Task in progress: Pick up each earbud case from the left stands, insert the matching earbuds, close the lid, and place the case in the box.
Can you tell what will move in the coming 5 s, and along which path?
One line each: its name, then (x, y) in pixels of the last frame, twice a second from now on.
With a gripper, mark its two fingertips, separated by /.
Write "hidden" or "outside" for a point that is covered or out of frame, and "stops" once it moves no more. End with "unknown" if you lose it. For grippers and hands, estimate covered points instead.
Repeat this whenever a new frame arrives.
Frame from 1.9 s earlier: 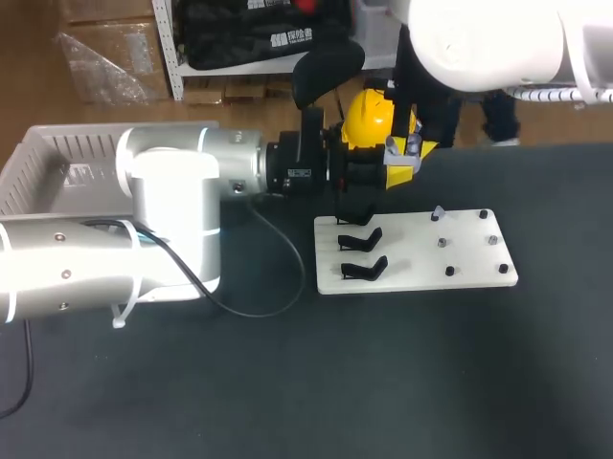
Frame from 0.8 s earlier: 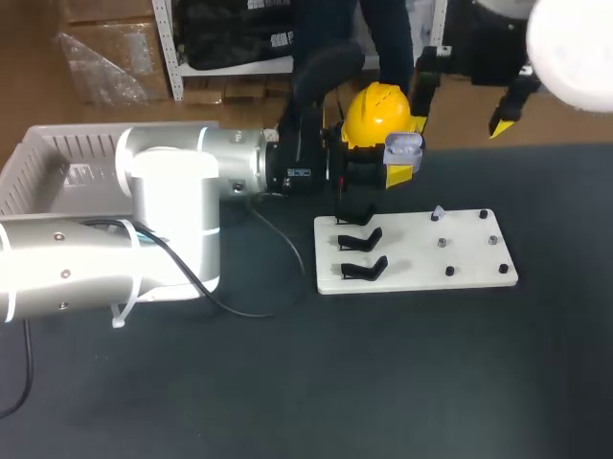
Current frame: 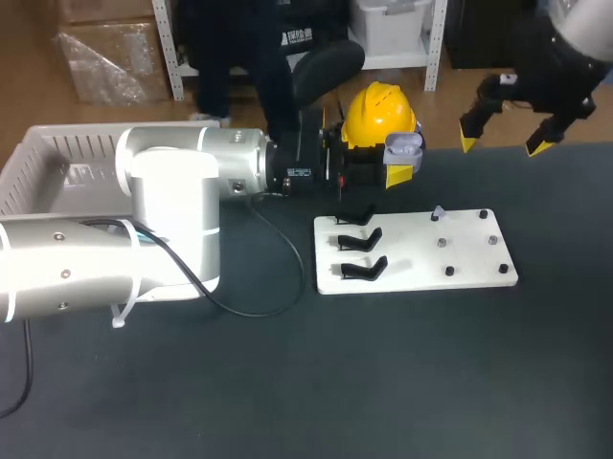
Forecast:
robot's right gripper: (469, 146)/(529, 149) (453, 166)/(506, 173) (451, 183)/(503, 198) (434, 181)/(484, 204) (429, 185)/(479, 209) (422, 188)/(470, 216) (426, 199)/(472, 226) (424, 205)/(466, 229) (432, 210)/(455, 223) stops

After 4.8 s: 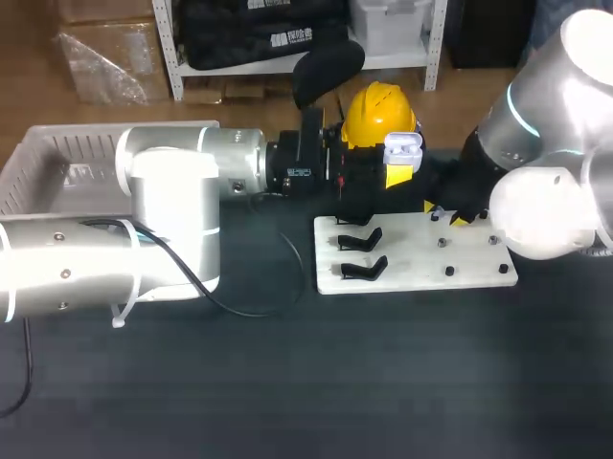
lavender earbud: (439, 211) (439, 211) (439, 211) (439, 211) (439, 212) (443, 211) (448, 210) (465, 209) (472, 196) (465, 176) (445, 164)
robot's right gripper: (432, 212)/(453, 224) (431, 213)/(449, 223) (432, 213)/(449, 221) (433, 213)/(449, 222) (436, 216)/(446, 221) (437, 215)/(445, 220) (446, 209)/(455, 213) (462, 214)/(472, 214) (483, 205)/(493, 203) (469, 172)/(479, 171) (445, 160)/(454, 158)

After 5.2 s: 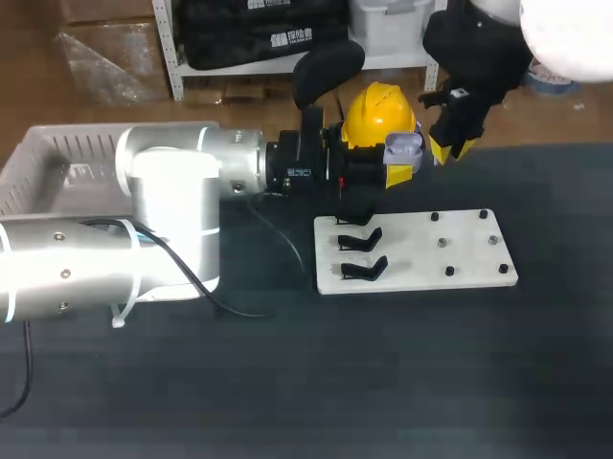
lavender earbud: (438, 160) (437, 161) (434, 157) (420, 147) (411, 143) (408, 144) (407, 146) stops
robot's right gripper: (444, 158)/(453, 155) (442, 158)/(452, 156) (442, 158)/(452, 155) (425, 141)/(435, 138) (415, 139)/(424, 135) (407, 136)/(417, 133) (405, 137)/(415, 134) (402, 145)/(412, 142) (400, 145)/(409, 142) stops

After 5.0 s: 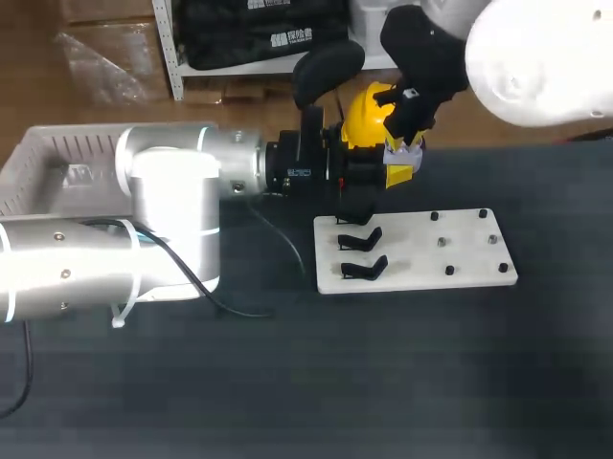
robot's right gripper: (397, 146)/(407, 143) (398, 147)/(407, 144) (397, 147)/(406, 144) (396, 149)/(405, 146) (396, 150)/(405, 147) (395, 151)/(404, 147) (392, 151)/(406, 146) (387, 150)/(409, 142) (390, 138)/(413, 130) (398, 113)/(422, 106) (398, 111)/(422, 104)

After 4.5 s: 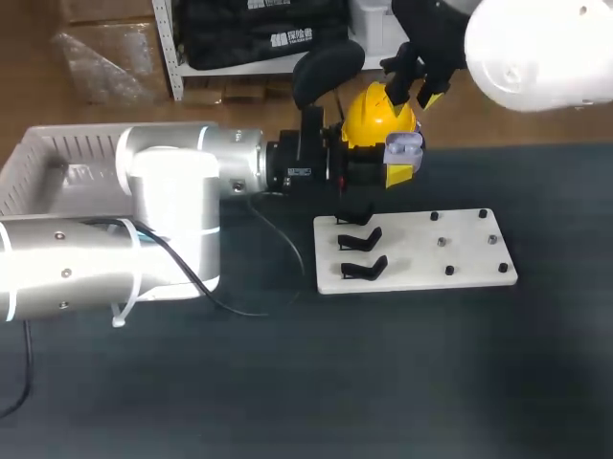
lavender earbud case: (403, 154) (403, 154) (403, 154) (403, 154) (403, 154) (403, 155) (403, 158) (397, 149) (321, 129) (222, 137) (134, 147)
robot's left gripper: (410, 158)/(411, 169) (410, 158)/(411, 169) (410, 158)/(411, 169) (410, 158)/(411, 169) (410, 158)/(411, 169) (410, 159)/(411, 169) (410, 158)/(411, 169) (407, 153)/(408, 163) (332, 129)/(333, 141) (231, 137)/(234, 148) (132, 154)/(137, 163)
robot's right gripper: (398, 113)/(422, 106) (398, 111)/(422, 104) (402, 116)/(429, 110) (398, 122)/(428, 116) (399, 125)/(433, 120) (402, 129)/(433, 125) (409, 134)/(442, 131) (436, 111)/(496, 104) (465, 131)/(516, 120) (471, 143)/(522, 128) (471, 144)/(522, 129)

